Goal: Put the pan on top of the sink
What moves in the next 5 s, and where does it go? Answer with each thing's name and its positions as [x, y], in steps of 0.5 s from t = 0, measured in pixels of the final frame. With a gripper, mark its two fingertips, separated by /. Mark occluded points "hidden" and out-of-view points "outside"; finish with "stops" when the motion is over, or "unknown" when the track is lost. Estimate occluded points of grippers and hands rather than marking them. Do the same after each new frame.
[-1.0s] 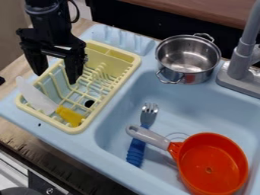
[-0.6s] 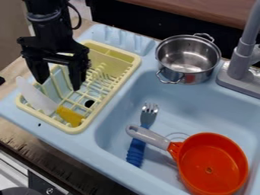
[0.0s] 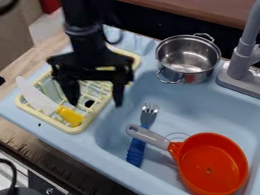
orange pan with gray handle: [202, 160] [202, 160] [202, 160] [202, 160] [202, 160] [203, 160] [202, 159] [202, 154] [217, 139] [220, 130] [218, 132]
black robot gripper: [74, 105]/[118, 107] [107, 136]/[154, 137] [133, 158]/[180, 158] [148, 171]/[195, 171] [156, 179]/[201, 177] [168, 183]/[191, 182] [174, 181]/[185, 179] [176, 174]/[186, 172] [191, 157]/[201, 154] [193, 148]/[207, 144] [181, 150]/[212, 143]

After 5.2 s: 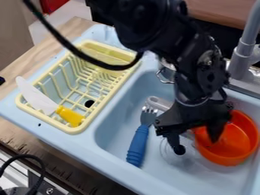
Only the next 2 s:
black robot gripper: [176, 151]/[214, 142] [164, 148]/[208, 140] [142, 145]/[187, 142] [118, 132]/[161, 138] [111, 118]/[151, 135]

